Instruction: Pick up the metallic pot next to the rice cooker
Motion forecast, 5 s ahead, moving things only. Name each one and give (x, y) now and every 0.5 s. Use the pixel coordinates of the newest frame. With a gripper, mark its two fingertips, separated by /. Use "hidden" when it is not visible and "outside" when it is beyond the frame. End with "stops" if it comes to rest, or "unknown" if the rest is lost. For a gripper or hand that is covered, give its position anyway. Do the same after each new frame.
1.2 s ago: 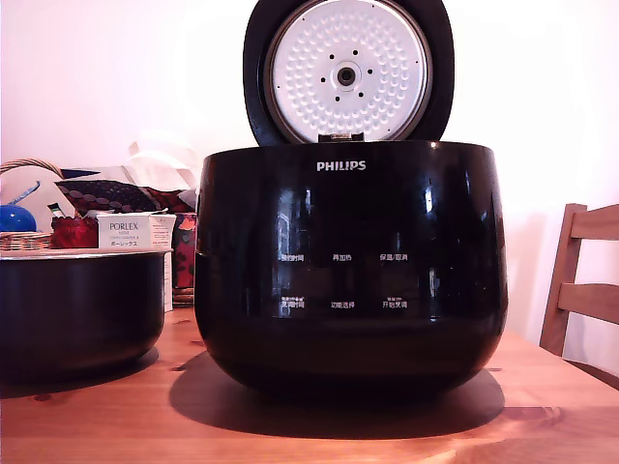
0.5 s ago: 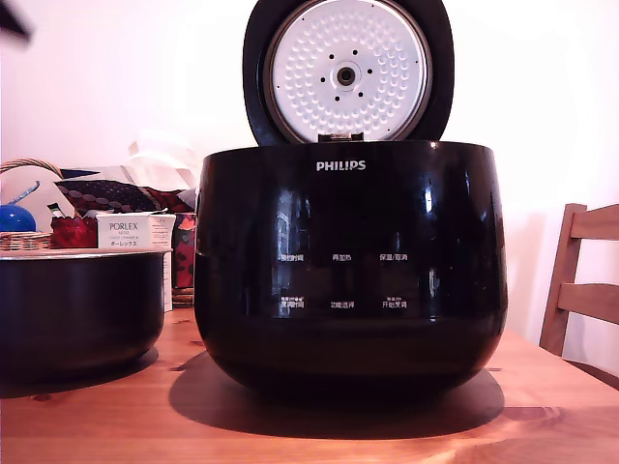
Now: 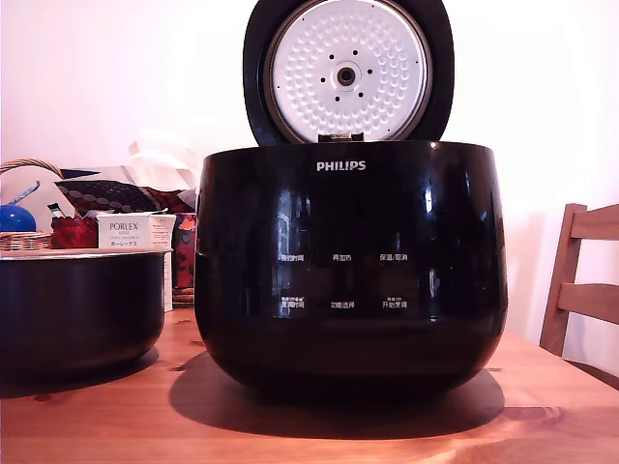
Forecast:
dark metallic pot: (66, 314) (66, 314) (66, 314) (66, 314) (66, 314) (66, 314) (66, 314) (66, 314) (66, 314) (68, 311) (54, 300)
black robot gripper: outside outside outside (14, 209)/(1, 218) (29, 245)/(1, 255) (24, 260)/(0, 271) (26, 275)/(2, 285) (25, 285)/(7, 292) (24, 293)/(13, 299) (30, 290)/(22, 295) (10, 273)/(1, 278)

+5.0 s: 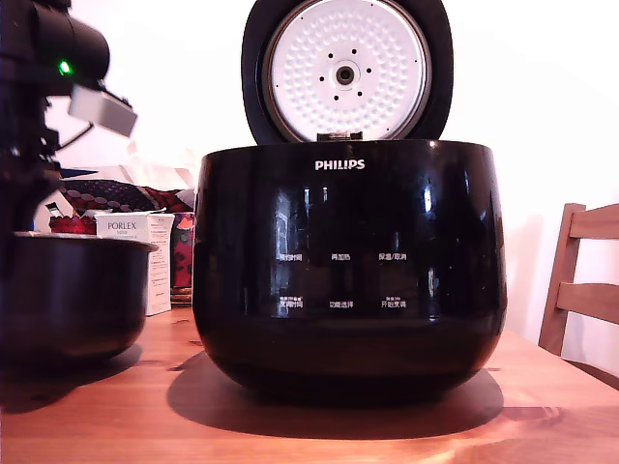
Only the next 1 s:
dark metallic pot: (54, 300) (41, 274) (56, 147)
black robot gripper: (10, 273)/(1, 278) (0, 241)/(0, 246) (12, 113)/(3, 118)

